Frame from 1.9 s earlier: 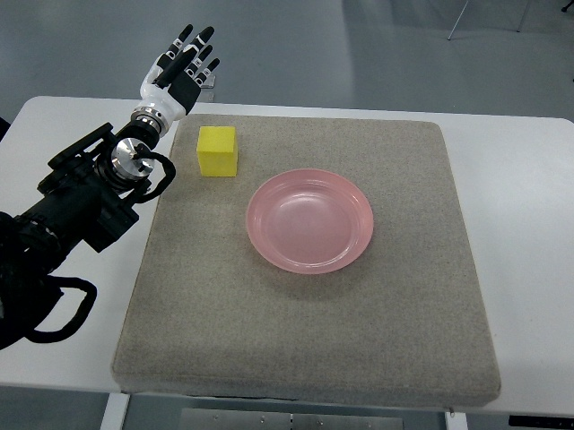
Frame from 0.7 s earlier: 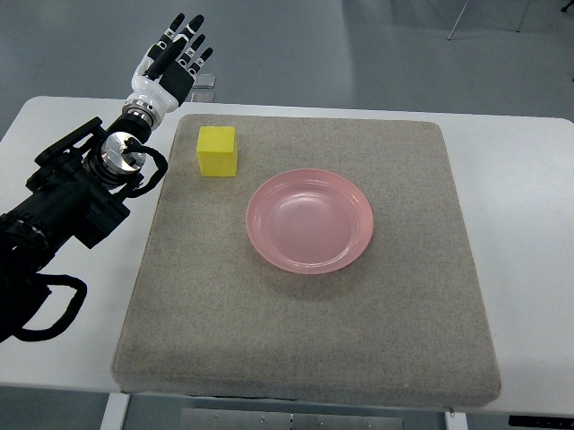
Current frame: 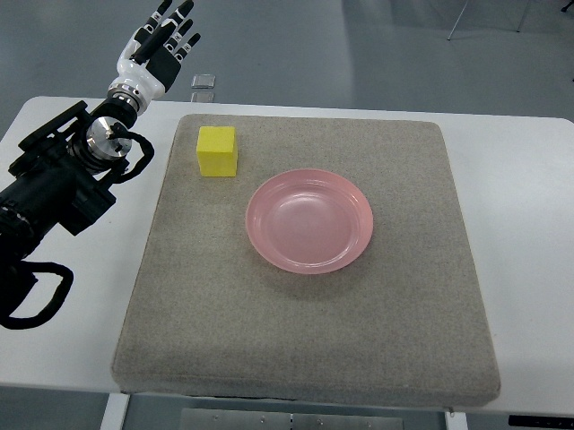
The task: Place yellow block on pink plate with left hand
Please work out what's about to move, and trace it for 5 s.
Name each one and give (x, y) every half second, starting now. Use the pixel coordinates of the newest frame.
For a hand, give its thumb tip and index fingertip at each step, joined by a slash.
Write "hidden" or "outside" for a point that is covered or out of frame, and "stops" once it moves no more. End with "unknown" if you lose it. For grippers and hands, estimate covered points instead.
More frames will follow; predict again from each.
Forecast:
yellow block: (217, 151) (217, 151) (217, 151) (217, 151) (217, 151) (217, 151) (217, 151) (216, 151) (217, 139) (238, 128) (297, 169)
black and white robot hand: (191, 2)/(170, 0) (223, 15)/(202, 0) (234, 56)/(228, 10) (223, 116)/(239, 59) (210, 153)/(236, 99) (208, 168)/(237, 116) (213, 167)/(240, 123) (216, 161)/(237, 130) (220, 146)/(236, 116) (240, 136)/(258, 105) (295, 180)/(325, 150)

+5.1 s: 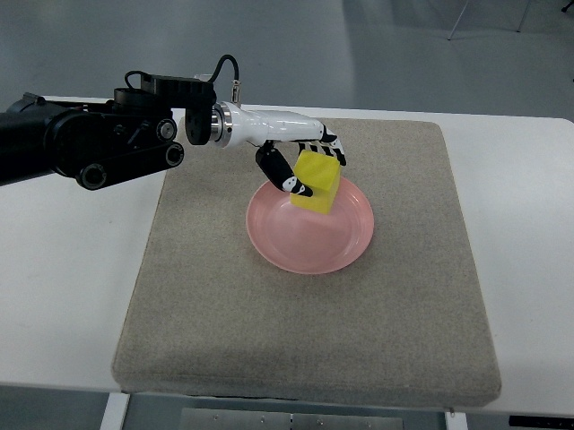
yellow block: (315, 182) (310, 199) (309, 205) stops
black and white robot hand: (311, 193)/(344, 164) (307, 210)/(339, 182) (305, 216)/(335, 188) (295, 217)/(336, 179) (274, 206)/(322, 153) (230, 156)/(263, 97) (215, 122)/(224, 61) (212, 94)/(196, 46) (204, 72)/(174, 45) (199, 50)/(173, 27) (201, 56)/(175, 35)

